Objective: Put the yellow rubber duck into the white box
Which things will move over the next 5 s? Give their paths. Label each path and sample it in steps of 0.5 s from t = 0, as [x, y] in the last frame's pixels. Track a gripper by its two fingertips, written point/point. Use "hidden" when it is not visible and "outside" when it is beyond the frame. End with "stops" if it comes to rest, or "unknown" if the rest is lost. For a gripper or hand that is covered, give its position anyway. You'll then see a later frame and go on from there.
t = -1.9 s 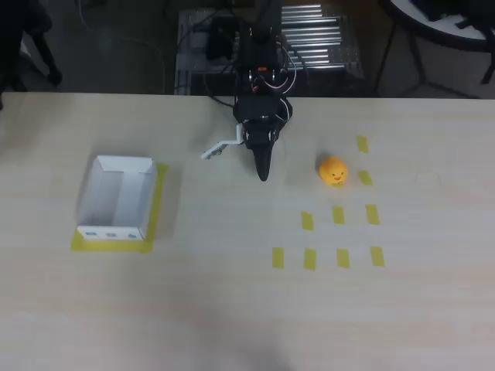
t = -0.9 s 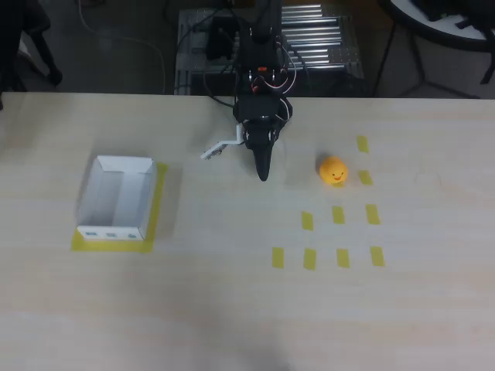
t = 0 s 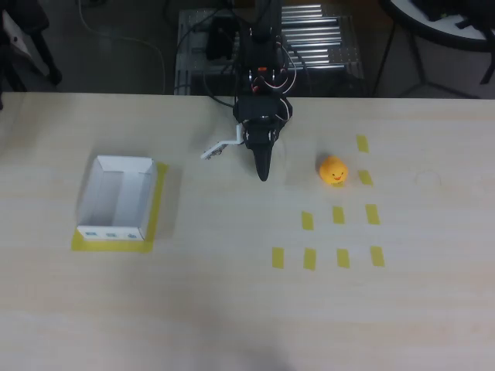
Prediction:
gripper: [265, 182]/[265, 182] [265, 182]/[265, 182] [265, 182]/[265, 182] [264, 181]/[264, 181] [258, 168]/[258, 168] [270, 156]/[275, 163] [282, 151]/[316, 170] [297, 149]/[350, 170] [305, 154]/[357, 176] [311, 156]/[363, 177] [311, 159]/[362, 182]

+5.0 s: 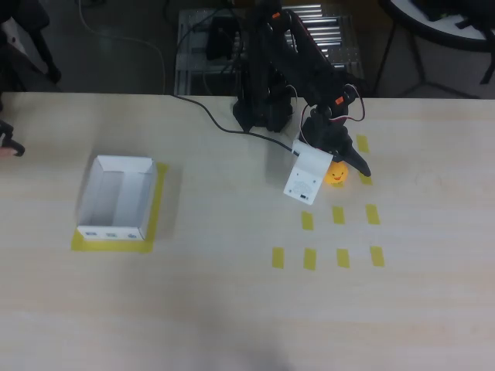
yellow rubber duck: [333, 171] [330, 170] [327, 170] [324, 171] [316, 169] [239, 148] [165, 146] [135, 168] [122, 172] [109, 172] [103, 176]
gripper: [311, 159]/[362, 182] [313, 163]/[357, 183] [315, 168]/[336, 178] [319, 170]/[332, 177] [318, 171]/[325, 176] [271, 157]/[274, 160] [149, 145]/[145, 145] [129, 176]/[125, 179] [118, 174]/[113, 176] [109, 177]/[104, 179] [99, 178]/[93, 180]

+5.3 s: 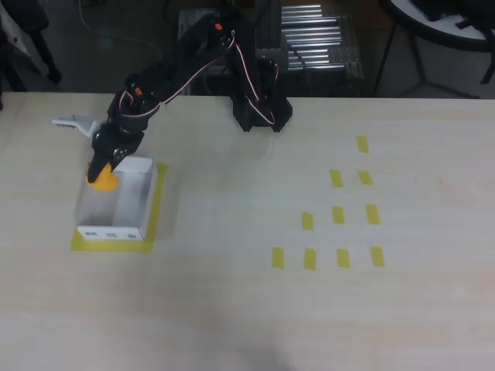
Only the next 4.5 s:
yellow rubber duck: [103, 178] [103, 190] [104, 203] [105, 213] stops
gripper: [100, 179]/[92, 182] [102, 181]/[90, 186] [107, 186]/[93, 193] [128, 166]/[113, 170] [195, 138]/[183, 138] [247, 167]/[244, 168] [256, 175]/[256, 175] [257, 181]/[257, 181] stops

